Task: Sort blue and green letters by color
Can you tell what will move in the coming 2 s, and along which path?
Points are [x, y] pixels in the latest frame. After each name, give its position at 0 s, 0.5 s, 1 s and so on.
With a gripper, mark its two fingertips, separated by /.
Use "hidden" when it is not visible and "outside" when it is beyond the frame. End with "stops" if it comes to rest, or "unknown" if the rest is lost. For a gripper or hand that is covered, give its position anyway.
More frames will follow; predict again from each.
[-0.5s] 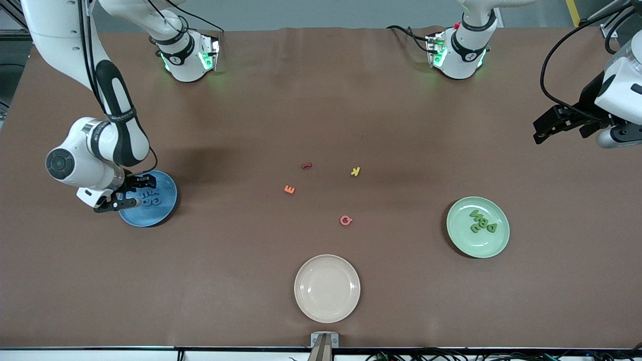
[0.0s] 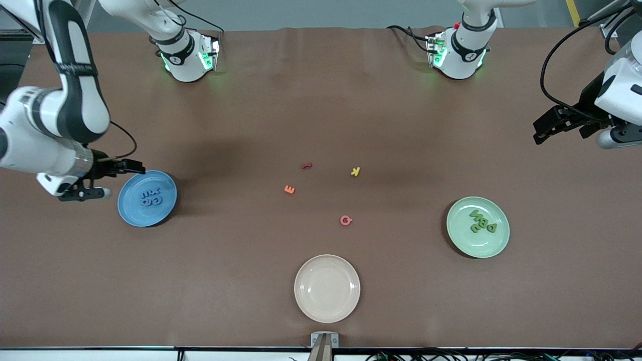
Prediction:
robot's right gripper: [116, 174]/[143, 171] [76, 156]/[112, 155] [65, 150]/[103, 147] stops

